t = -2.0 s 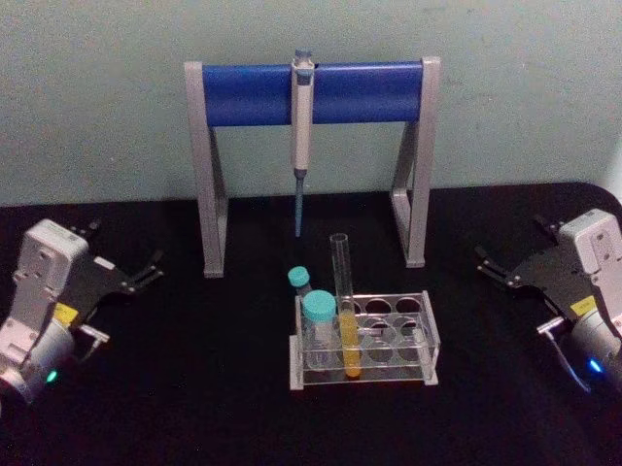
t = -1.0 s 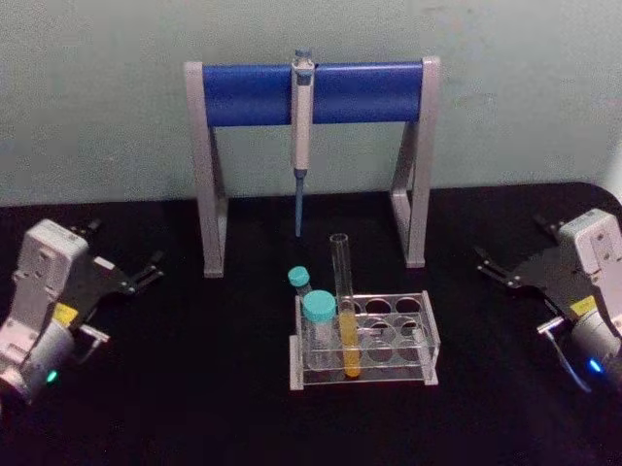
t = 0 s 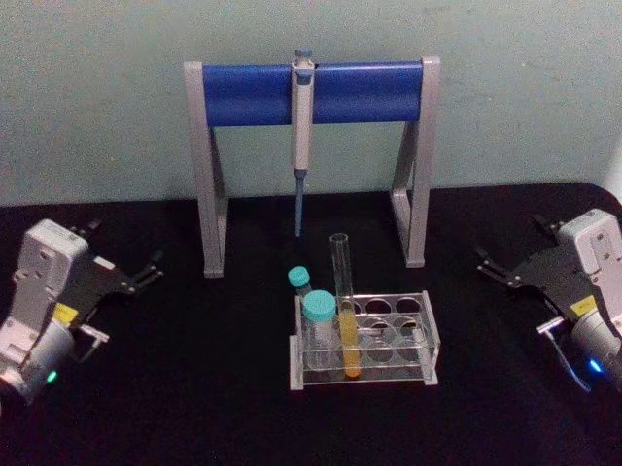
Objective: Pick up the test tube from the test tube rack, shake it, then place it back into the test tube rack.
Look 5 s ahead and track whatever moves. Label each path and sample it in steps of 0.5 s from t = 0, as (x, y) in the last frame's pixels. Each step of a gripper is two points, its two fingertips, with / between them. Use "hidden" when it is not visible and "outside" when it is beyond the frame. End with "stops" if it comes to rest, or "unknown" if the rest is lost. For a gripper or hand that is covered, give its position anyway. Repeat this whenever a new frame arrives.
robot's right gripper: (482, 249)/(538, 218) (482, 250)/(538, 219) (459, 275)/(513, 245) (411, 308)/(459, 273) (362, 300)/(405, 260) (328, 288)/(370, 249) (317, 290)/(358, 253) (315, 291)/(355, 253) (320, 285)/(351, 256) (331, 276)/(343, 265) (332, 275)/(342, 266)

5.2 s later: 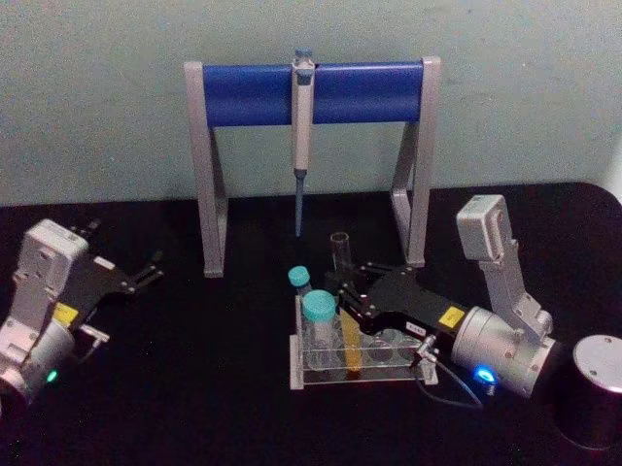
glass test tube with orange liquid: (346, 304) (352, 294) (363, 270) (370, 231) (377, 203) (395, 208) (399, 233) (376, 230) (378, 211) (394, 214) (408, 226)
robot's right gripper: (332, 273)/(342, 264) (339, 272)/(349, 262) (354, 245)/(365, 234) (365, 195)/(377, 185) (367, 175)/(379, 165) (390, 174)/(403, 165) (392, 211)/(404, 200) (359, 204)/(370, 194) (373, 182)/(386, 173) (379, 180)/(392, 171) (394, 179)/(407, 170)

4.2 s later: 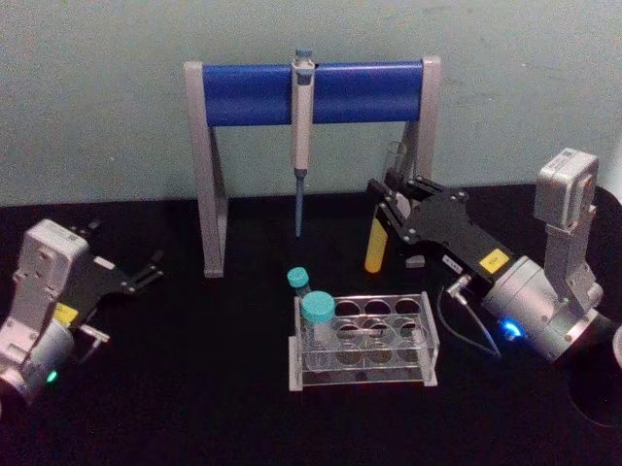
glass test tube with orange liquid: (385, 207) (399, 219) (414, 231) (402, 242) (374, 231) (379, 208) (389, 205) (400, 223) (397, 245) (391, 230) (385, 216)
robot's right gripper: (377, 181)/(390, 172) (383, 180)/(396, 171) (407, 185)/(421, 176) (390, 230)/(402, 219) (357, 200)/(369, 190) (374, 181)/(387, 172) (376, 179)/(389, 171) (401, 193)/(414, 183) (367, 231)/(378, 220) (359, 192)/(371, 183) (373, 183)/(386, 174)

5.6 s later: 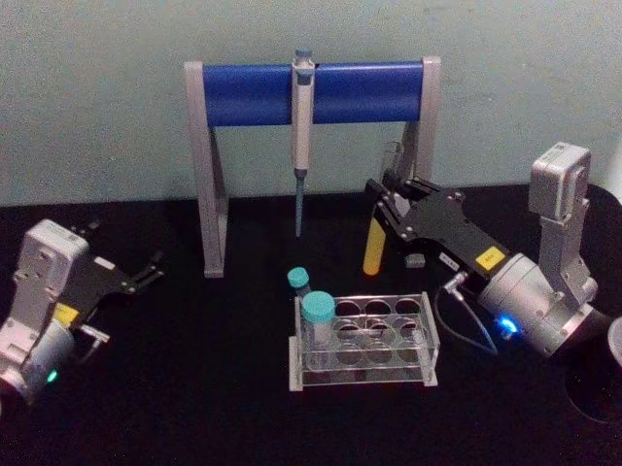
glass test tube with orange liquid: (382, 208) (385, 208) (381, 223) (374, 257) (366, 273) (362, 277) (357, 282) (353, 288) (353, 301) stops
robot's right gripper: (375, 181)/(388, 173) (377, 181)/(390, 173) (373, 196)/(384, 186) (366, 235)/(376, 224) (355, 245)/(365, 234) (351, 245)/(361, 234) (347, 249)/(357, 239) (342, 264)/(352, 254) (343, 275)/(353, 264) stops

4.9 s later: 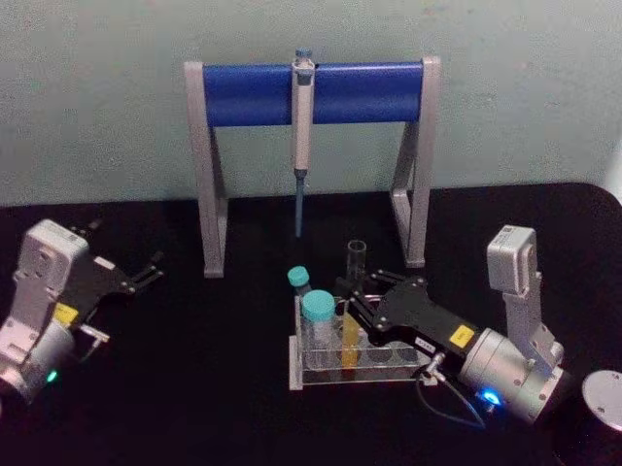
robot's right gripper: (343, 278)/(353, 269) (341, 279)/(353, 268) (330, 288)/(361, 259) (326, 294)/(367, 255) (326, 292)/(366, 253) (346, 238)/(392, 194) (444, 205)/(505, 179) (460, 273)/(518, 255) (459, 291)/(515, 275) stops

